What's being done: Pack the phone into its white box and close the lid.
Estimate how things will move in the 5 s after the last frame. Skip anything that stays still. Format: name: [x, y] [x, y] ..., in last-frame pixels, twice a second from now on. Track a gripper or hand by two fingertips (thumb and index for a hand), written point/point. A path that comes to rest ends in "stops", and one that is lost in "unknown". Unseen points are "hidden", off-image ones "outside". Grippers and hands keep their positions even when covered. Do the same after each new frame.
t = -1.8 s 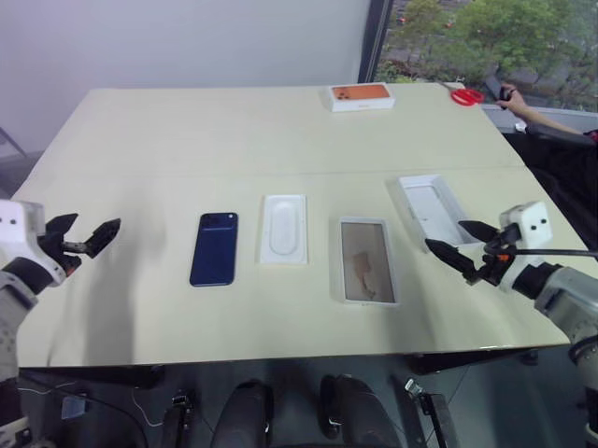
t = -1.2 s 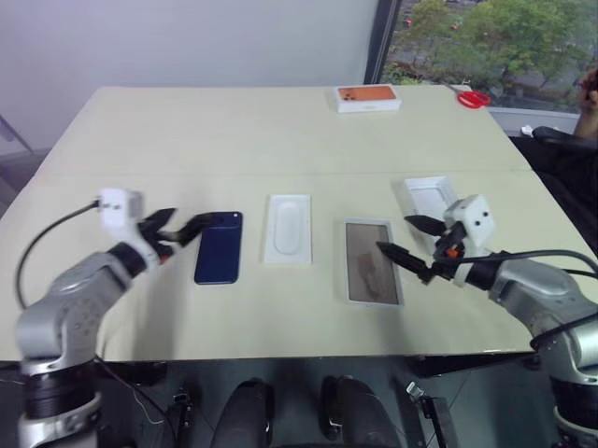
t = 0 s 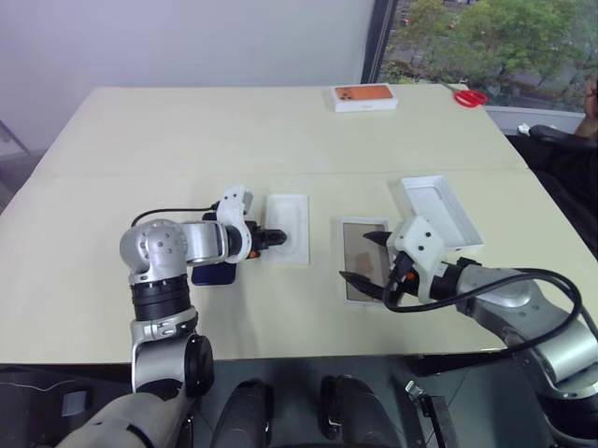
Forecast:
white insert tray: [284, 229] [293, 219] [349, 246] [369, 255] [373, 261] [376, 264] [376, 264] [376, 264] [371, 258] stops
left gripper: [283, 240]/[287, 236] [276, 232]/[279, 229] [328, 256]/[331, 254] [348, 264]/[351, 261] [344, 268]/[365, 259] [331, 267]/[361, 261] [281, 246]/[301, 271] [261, 244]/[275, 284] [266, 246]/[280, 287] [259, 241]/[275, 279] [245, 230]/[264, 266]
right gripper: [363, 235]/[339, 273] [383, 228]/[358, 264] [412, 221]/[383, 253] [418, 219]/[389, 250] [420, 223]/[391, 253] [414, 226]/[389, 255] [377, 233]/[373, 249] [361, 236]/[363, 241] [361, 232]/[363, 236] [371, 257]/[372, 261] [372, 265]/[373, 269]
human hand on the left: [590, 95]/[589, 83] [592, 97]/[591, 87] [583, 91]/[585, 77] [580, 88]/[585, 72] [579, 88]/[585, 72] [578, 87]/[584, 71] [578, 86]/[584, 70] [575, 84]/[579, 69] [518, 100]/[520, 83] [492, 107]/[488, 96] outside

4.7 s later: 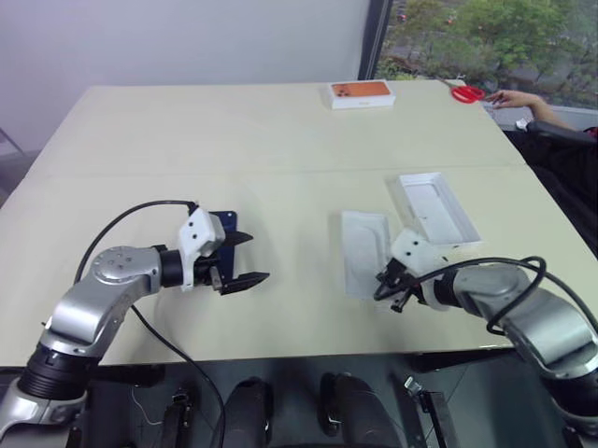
dark blue phone: [215, 248] [215, 248] [215, 248] [221, 247] [237, 244] [236, 240] [239, 238] [279, 235] [338, 240] [361, 241] [383, 242]
left gripper: [253, 237]/[270, 274] [240, 226]/[260, 260] [199, 239]/[209, 245] [196, 248]/[206, 243] [222, 253]/[239, 246] [231, 262]/[236, 259] [227, 261]/[232, 258] [268, 257]/[272, 254] [332, 260]/[337, 257] [352, 261]/[357, 259] [374, 261]/[378, 259]
right gripper: [377, 274]/[377, 278] [369, 259]/[370, 262] [305, 247]/[306, 251] [267, 249]/[268, 252] [252, 257]/[253, 260] [251, 259]/[252, 262] [256, 260]/[257, 264] [323, 240]/[324, 244] [392, 237]/[393, 241] [404, 244]/[405, 247] [414, 262]/[415, 266]
human hand on the right: outside [540, 158]/[537, 171] [536, 163]/[531, 171] [533, 164]/[527, 170] [534, 164]/[528, 171] [531, 162]/[524, 169] [530, 162]/[523, 169] [537, 163]/[531, 170] stops

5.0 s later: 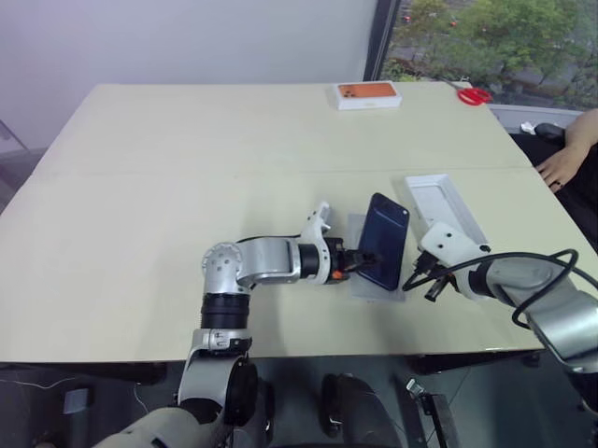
dark blue phone: [383, 242] [375, 250] [376, 257] [376, 257] [376, 257] [376, 257] [376, 257] [371, 256] stops
white box lid with blue phone picture: [445, 213] [445, 213] [445, 213] [445, 213] [445, 213] [445, 213] [445, 215] [434, 204] [371, 178] [312, 214] [307, 236]
left gripper: [374, 261]/[378, 259] [364, 265]/[377, 258] [329, 252]/[358, 245] [256, 209]/[283, 227] [267, 225]/[288, 259] [269, 238]/[284, 276] [270, 243]/[283, 283] [271, 239]/[285, 278] [247, 218]/[266, 251] [249, 203]/[271, 234] [262, 205]/[283, 236]
right gripper: [414, 262]/[415, 266] [410, 265]/[411, 269] [408, 251]/[409, 255] [398, 227]/[399, 231] [383, 224]/[384, 228] [426, 217]/[411, 225] [428, 223]/[412, 227] [414, 220]/[409, 220] [360, 197]/[357, 194] [312, 222]/[303, 207] [319, 238]/[302, 213]
human hand on the right: [541, 163]/[534, 170] [544, 164]/[537, 171] [542, 164]/[536, 170] [543, 165]/[537, 171] [541, 163]/[534, 170] [540, 162]/[534, 169] [541, 162]/[534, 169] [535, 160]/[529, 167] stops

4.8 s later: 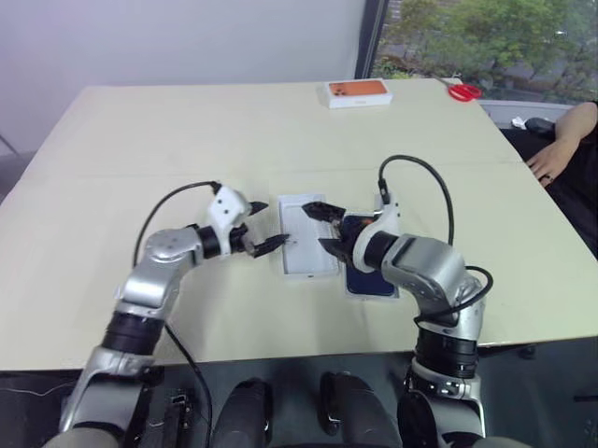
white box lid with blue phone picture: [307, 236] [306, 236] [304, 236] [296, 244] [289, 245] [291, 235] [294, 235] [302, 237] [310, 236] [314, 241] [310, 247]
left gripper: [268, 204]/[290, 235] [252, 207]/[274, 237] [237, 209]/[258, 239] [225, 210]/[247, 238] [211, 203]/[236, 230] [231, 218]/[252, 247] [259, 224]/[276, 257] [274, 219]/[293, 252] [284, 215]/[302, 248] [289, 210]/[305, 242] [283, 210]/[301, 242]
right gripper: [318, 240]/[302, 206] [320, 235]/[301, 222] [322, 230]/[301, 239] [319, 234]/[306, 246] [313, 240]/[309, 240] [313, 243]/[309, 241] [310, 253]/[306, 250] [318, 249]/[314, 246] [326, 236]/[320, 238] [322, 234]/[312, 248] [317, 238]/[298, 259]

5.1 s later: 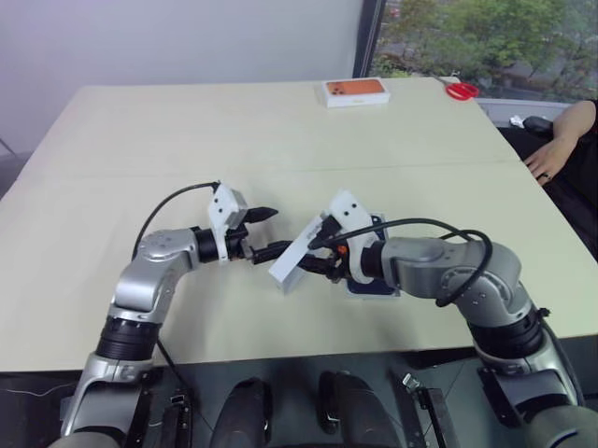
white box lid with blue phone picture: [306, 248] [321, 239] [322, 244] [319, 242] [319, 240] [328, 242] [336, 243] [348, 248] [356, 252] [358, 252] [361, 253]
left gripper: [278, 212]/[297, 244] [309, 239]/[321, 276] [310, 245]/[321, 285] [298, 224]/[313, 259] [297, 215]/[314, 249] [310, 217]/[325, 252] [322, 219]/[336, 255] [321, 206]/[339, 240] [302, 225]/[310, 241] [316, 253]/[317, 256] [328, 250]/[329, 253]
right gripper: [315, 241]/[294, 262] [332, 231]/[325, 251] [335, 230]/[317, 244] [332, 230]/[318, 248] [339, 230]/[326, 249] [363, 230]/[348, 249] [387, 230]/[369, 249] [415, 219]/[390, 238] [414, 219]/[403, 228] [395, 236]/[396, 239] [388, 247]/[389, 251]
human hand on the right: [531, 157]/[524, 163] [531, 157]/[524, 163] [528, 156]/[521, 162] [528, 156]/[521, 162] [529, 156]/[523, 163] [531, 157]/[524, 163] [533, 158]/[526, 164] [529, 156]/[523, 163] [534, 159]/[527, 165] [563, 145]/[558, 157] outside

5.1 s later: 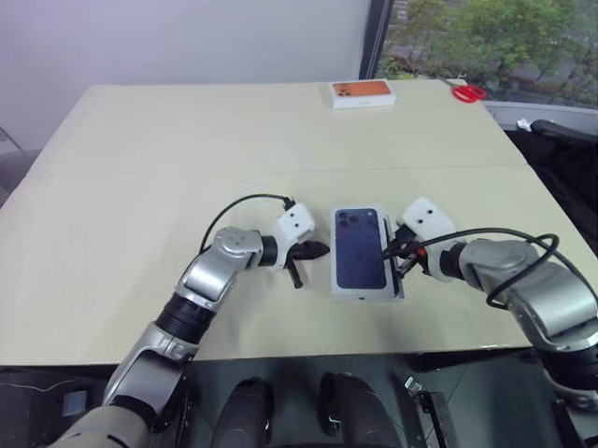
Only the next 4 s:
white box lid with blue phone picture: [362, 253] [371, 252] stops
left gripper: [329, 248]/[330, 251] [338, 246]/[339, 249] [340, 246]/[341, 249] [342, 246]/[343, 249] [343, 246]/[344, 249] [344, 247]/[345, 250] [345, 247]/[346, 250] [361, 227]/[362, 230] [367, 221]/[368, 224]
right gripper: [387, 248]/[388, 252] [393, 247]/[394, 251] [395, 247]/[396, 251] [396, 247]/[397, 251] [397, 247]/[398, 251] [398, 247]/[399, 251] [398, 247]/[399, 251] [392, 261]/[392, 264] [387, 274]/[387, 277]

